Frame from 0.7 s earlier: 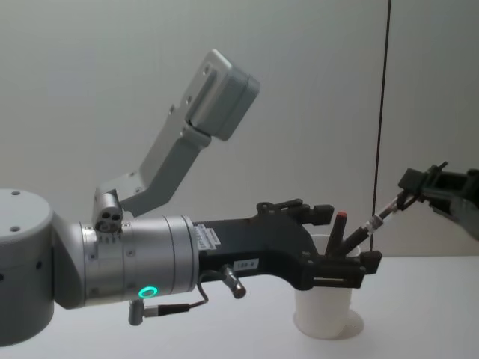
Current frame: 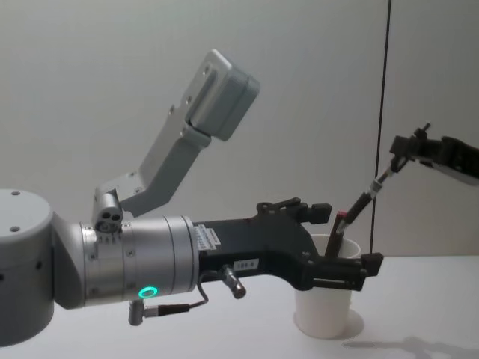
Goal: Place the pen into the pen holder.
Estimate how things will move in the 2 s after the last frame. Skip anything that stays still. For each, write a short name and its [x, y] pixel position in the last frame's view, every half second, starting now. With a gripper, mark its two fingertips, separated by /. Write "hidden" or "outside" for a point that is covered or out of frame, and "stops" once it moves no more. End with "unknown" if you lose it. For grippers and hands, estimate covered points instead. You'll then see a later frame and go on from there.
black and clear pen: [380, 181] [362, 169] [344, 185] [328, 203] hidden
right gripper: [394, 145]/[400, 150] [370, 136]/[376, 140] [350, 153]/[355, 156] [330, 174]/[335, 175] [309, 185]/[318, 185]

